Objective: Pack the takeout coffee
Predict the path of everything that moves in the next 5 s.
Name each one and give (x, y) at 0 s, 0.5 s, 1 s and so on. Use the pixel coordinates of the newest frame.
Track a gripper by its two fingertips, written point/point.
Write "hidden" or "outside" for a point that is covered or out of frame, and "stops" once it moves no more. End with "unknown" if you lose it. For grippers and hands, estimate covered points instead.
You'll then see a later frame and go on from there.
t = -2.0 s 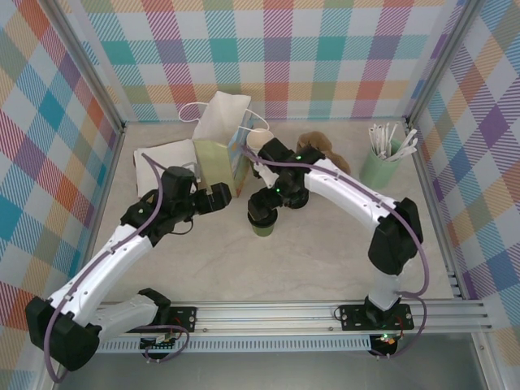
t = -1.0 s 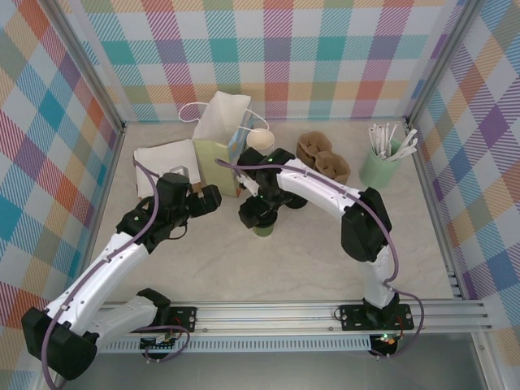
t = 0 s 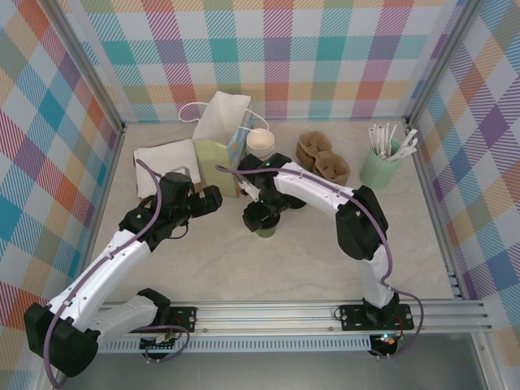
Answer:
green coffee cup with black lid: (266, 222) (311, 211) (340, 200) stops
paper bag with white handles: (223, 145) (223, 145) (223, 145) (223, 145) (223, 145) (223, 145) (223, 145) (223, 145) (223, 145) (218, 155) (217, 170)
robot's left gripper: (186, 202)/(214, 194) (187, 202)/(215, 193) (187, 202)/(215, 193) (187, 202)/(216, 193) (190, 191)/(218, 182) (175, 147)/(202, 136) (186, 108)/(210, 107) (197, 121)/(214, 122) (206, 123)/(206, 123) (195, 131)/(196, 131) (186, 150)/(186, 150)
robot's right gripper: (256, 227)/(275, 214) (298, 216)/(320, 209) (328, 201)/(351, 199) (327, 202)/(354, 201) (330, 195)/(358, 193) (334, 168)/(365, 167) (330, 157)/(360, 156) (329, 165)/(358, 163) stops

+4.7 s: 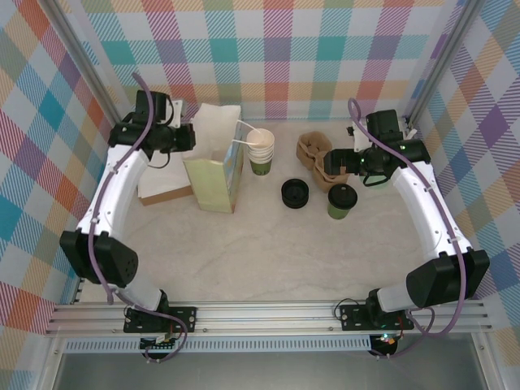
paper bag with white handles: (215, 158) (218, 177) (223, 193) (231, 197) (236, 199) stops
brown pulp cup carrier: (323, 158) (323, 158) (323, 158) (323, 158) (323, 158) (323, 157) (324, 155) (326, 145) (331, 129) (318, 131) (313, 135)
robot's left gripper: (191, 139)/(191, 139) (184, 158)/(184, 158) (196, 180)/(196, 180) (210, 181)/(214, 180) (195, 167)/(213, 163) (188, 163)/(207, 159) (188, 163)/(207, 159) (193, 154)/(211, 150) (217, 138)/(232, 133) (262, 120)/(277, 117) (290, 120)/(304, 117)
robot's right gripper: (329, 165)/(358, 165) (329, 165)/(359, 165) (328, 166)/(356, 167) (320, 170)/(344, 168) (316, 172)/(334, 169) (317, 172)/(329, 169) (320, 170)/(322, 169) (325, 160)/(326, 159) (328, 150)/(329, 150) (318, 156)/(319, 156) (310, 159)/(311, 159)

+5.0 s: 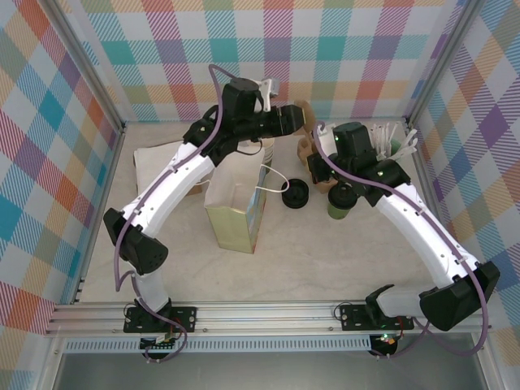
brown pulp cup carrier: (313, 135) (310, 136) (309, 141) (308, 147) (305, 155) (304, 164) (307, 165) (309, 166) (309, 166) (311, 169) (317, 167)
robot's left gripper: (289, 120)/(304, 117) (297, 122)/(308, 120) (300, 123)/(303, 122) (299, 127)/(299, 127) (292, 135)/(292, 135) (293, 145)/(293, 145) (295, 145)/(295, 145) (296, 146)/(296, 146) (296, 145)/(296, 145) (291, 139)/(299, 138) (237, 135)/(250, 134)
robot's right gripper: (310, 159)/(311, 159) (307, 159)/(308, 159) (306, 160)/(308, 160) (300, 171)/(316, 162) (308, 179)/(331, 149) (307, 182)/(317, 144) (303, 181)/(309, 147) (305, 174)/(308, 155) (304, 172)/(306, 160) (308, 174)/(310, 163) (314, 172)/(317, 162)

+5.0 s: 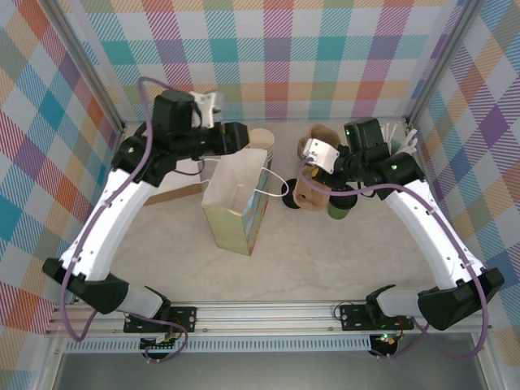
paper bag with white handles: (236, 200) (236, 200) (236, 200) (236, 200) (236, 200) (238, 200) (241, 198) (242, 198) (244, 200) stops
brown pulp cup carrier: (317, 167) (298, 145) (246, 150) (232, 167) (230, 172) (236, 171) (241, 174) (243, 178) (245, 186) (247, 191) (247, 196)
robot's left gripper: (236, 135)/(249, 134) (194, 172)/(209, 168) (192, 191)/(207, 186) (196, 197)/(210, 191) (199, 203)/(210, 198) (204, 207)/(214, 203) (207, 210)/(216, 207) (207, 209)/(215, 206) (207, 200)/(213, 198) (215, 193)/(216, 193) (215, 191)/(216, 190)
robot's right gripper: (314, 172)/(317, 162) (294, 148)/(299, 138) (247, 152)/(250, 146) (232, 168)/(235, 165) (230, 175)/(234, 173) (238, 174)/(244, 171) (243, 174)/(249, 171) (247, 179)/(253, 174) (248, 186)/(253, 180) (250, 191)/(256, 184) (251, 194)/(256, 187)

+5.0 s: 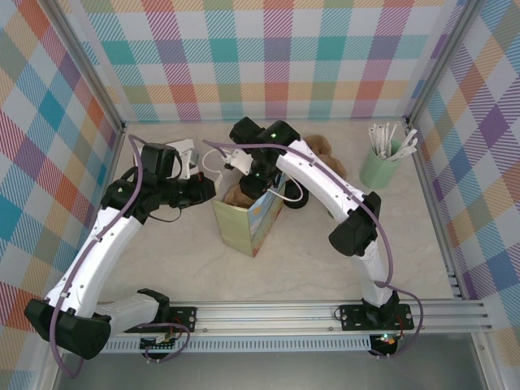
brown pulp cup carrier: (247, 196) (249, 203) stops
robot's left gripper: (215, 191)/(216, 190) (215, 190)/(215, 190) (216, 190)/(217, 190) (216, 190)/(217, 190) (214, 192)/(215, 192) (210, 195)/(218, 192) (197, 175)/(211, 171) (200, 150)/(219, 149) (213, 132)/(234, 138) (229, 143)/(245, 148) (239, 154)/(243, 155)
robot's right gripper: (251, 194)/(256, 187) (255, 203)/(259, 196) (255, 205)/(260, 197) (253, 208)/(261, 196) (245, 203)/(259, 183) (244, 178)/(265, 152) (277, 157)/(306, 141) (315, 168)/(346, 166) (326, 187)/(356, 188) stops

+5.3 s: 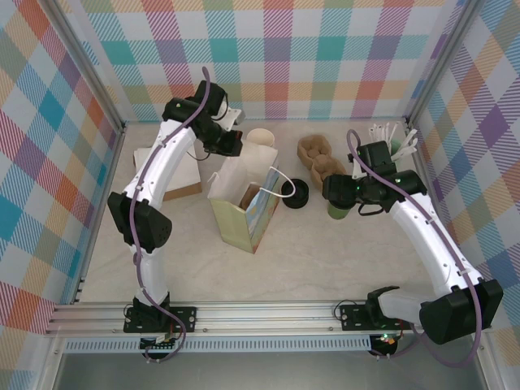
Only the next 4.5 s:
paper bag with white handles: (245, 197) (241, 189) (251, 187) stops
robot's left gripper: (239, 153)/(239, 153) (227, 148)/(228, 148) (226, 150)/(226, 150) (221, 155)/(224, 154) (209, 153)/(224, 146) (176, 153)/(202, 144) (176, 155)/(203, 146) (176, 155)/(203, 147) (178, 156)/(204, 149) (197, 136)/(222, 140)
robot's right gripper: (329, 189)/(359, 191) (330, 188)/(361, 191) (332, 189)/(362, 192) (333, 191)/(363, 194) (333, 200)/(364, 202) (330, 207)/(360, 209) (328, 202)/(356, 204) (326, 199)/(354, 199) (329, 201)/(354, 200) (333, 202)/(358, 200)

